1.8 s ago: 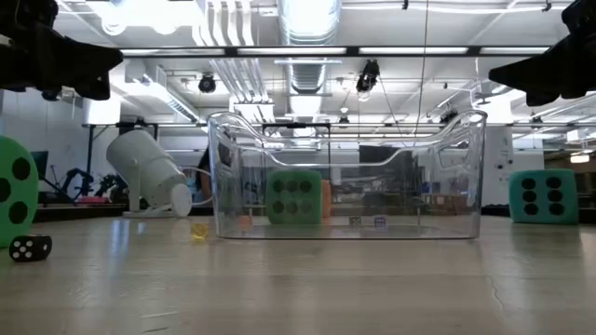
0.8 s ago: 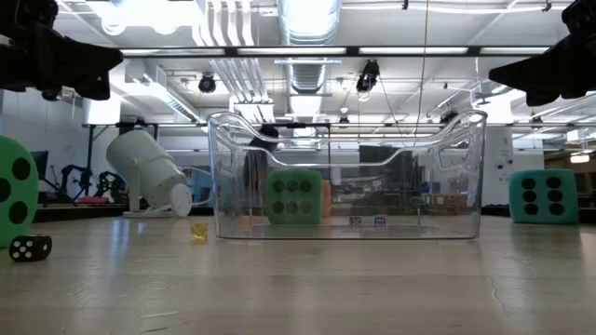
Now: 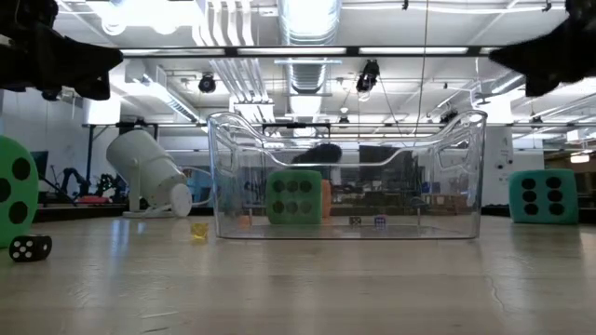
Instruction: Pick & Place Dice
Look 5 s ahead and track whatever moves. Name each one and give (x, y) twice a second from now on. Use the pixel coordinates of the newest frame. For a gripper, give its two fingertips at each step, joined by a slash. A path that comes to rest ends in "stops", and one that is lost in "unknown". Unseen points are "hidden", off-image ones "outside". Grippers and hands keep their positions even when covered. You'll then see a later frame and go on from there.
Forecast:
robot's right gripper: (491, 46)/(491, 46) outside outside outside (510, 11)/(510, 11) (504, 58)/(504, 58) (499, 70)/(499, 70) (503, 72)/(503, 72) (513, 92)/(515, 91) (513, 103)/(522, 98) (507, 114)/(523, 109)

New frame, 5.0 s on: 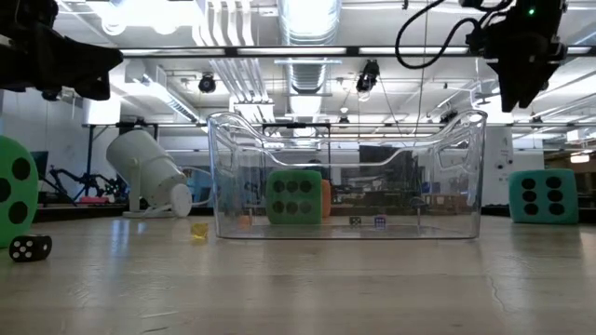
large teal foam die: (544, 196) (544, 196) (544, 196) (542, 195) (523, 195) (506, 196) (505, 196) (502, 196) (499, 196) stops
robot's right gripper: (507, 114)/(523, 109) (523, 149)/(540, 139) (535, 169)/(544, 161) (535, 183)/(544, 173) (499, 179)/(513, 177) (498, 166)/(507, 167) (501, 175)/(508, 175) (495, 185)/(502, 184) stops

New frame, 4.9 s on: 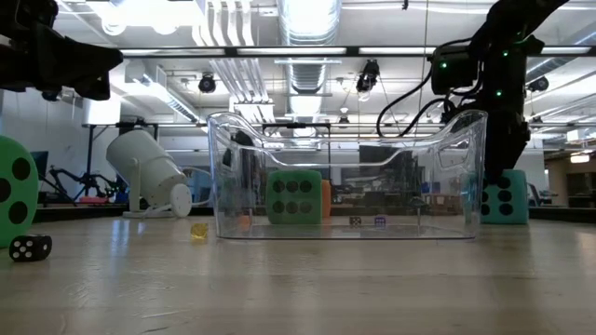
large teal foam die: (495, 196) (494, 196) (480, 163) (456, 108) (437, 84) (422, 106) (408, 127) (403, 153) (404, 171) (405, 175) (404, 176)
robot's right gripper: (492, 186)/(500, 185) (490, 186)/(499, 185) (482, 158)/(490, 159) (451, 82)/(457, 91) (435, 56)/(433, 72) (406, 65)/(396, 83) (409, 106)/(396, 118) (406, 127)/(394, 134) (410, 153)/(397, 155) stops

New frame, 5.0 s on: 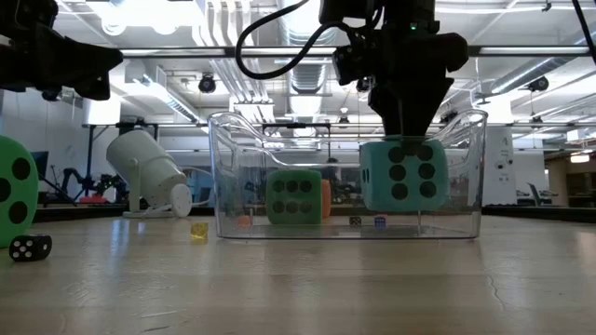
large teal foam die: (404, 176) (401, 191) stops
robot's left gripper: (121, 57)/(119, 57) (121, 57)/(119, 56) (120, 57)/(119, 57) (121, 57)/(119, 57) (121, 57)/(119, 57) (121, 56)/(119, 55) (110, 42)/(109, 42) (104, 53)/(103, 52) (62, 63)/(60, 62) outside (1, 69)/outside
robot's right gripper: (409, 153)/(395, 156) (406, 153)/(391, 156) (379, 104)/(371, 118) (387, 27)/(374, 51) (416, 0)/(390, 31) outside/(407, 23) outside/(412, 29) outside/(404, 18) outside/(403, 21) stops

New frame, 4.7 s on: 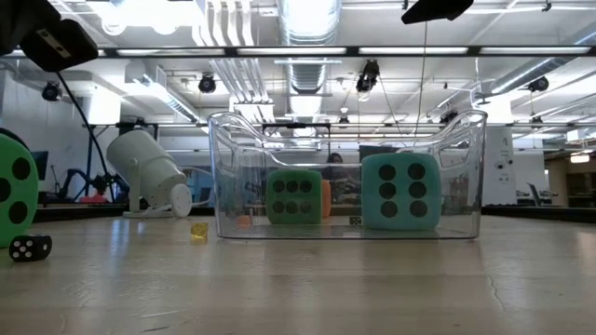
robot's left gripper: outside (7, 91)/(5, 90) (18, 92)/(16, 90) (4, 104)/outside (5, 109)/outside outside outside (5, 133)/outside (0, 136)/outside outside outside

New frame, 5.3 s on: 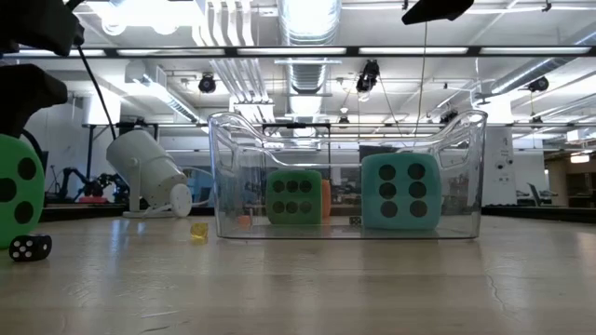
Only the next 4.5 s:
large green foam die: (8, 192) (11, 191) (26, 152) (109, 48) (244, 48) (297, 89) (306, 127) (312, 162) (310, 181) (305, 191)
robot's left gripper: outside outside (19, 148)/outside (136, 49)/(100, 19) (247, 51)/(236, 28) (294, 85)/(287, 73) (303, 121)/(298, 115) (307, 149)/(305, 150) (307, 160)/(305, 167) (311, 143)/(310, 147)

